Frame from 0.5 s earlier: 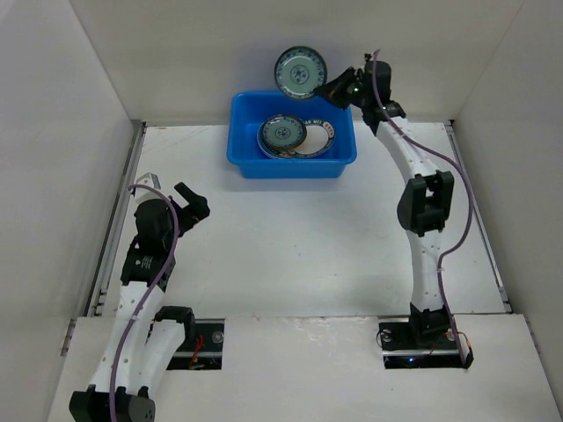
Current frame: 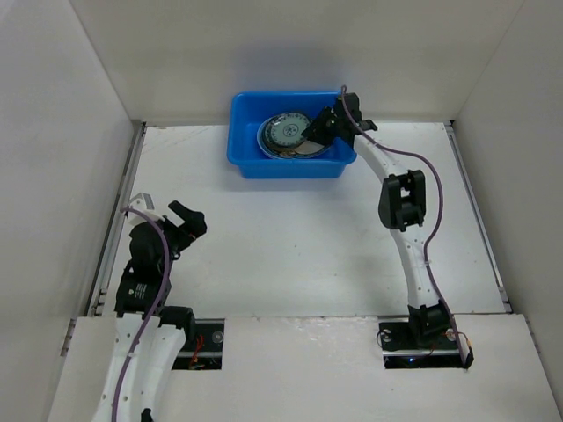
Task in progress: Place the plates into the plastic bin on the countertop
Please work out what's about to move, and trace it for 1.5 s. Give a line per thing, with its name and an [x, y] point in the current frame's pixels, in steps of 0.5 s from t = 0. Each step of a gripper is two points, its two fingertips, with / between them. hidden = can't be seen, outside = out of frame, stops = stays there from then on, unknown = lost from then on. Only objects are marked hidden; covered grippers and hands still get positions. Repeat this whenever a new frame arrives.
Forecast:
robot's left gripper: [174, 230]/[201, 213] [179, 232]/[205, 217] [178, 235]/[207, 221] [155, 250]/[187, 232]
robot's right gripper: [302, 135]/[307, 139] [289, 113]/[305, 120] [351, 160]/[383, 160] [384, 222]/[417, 225]

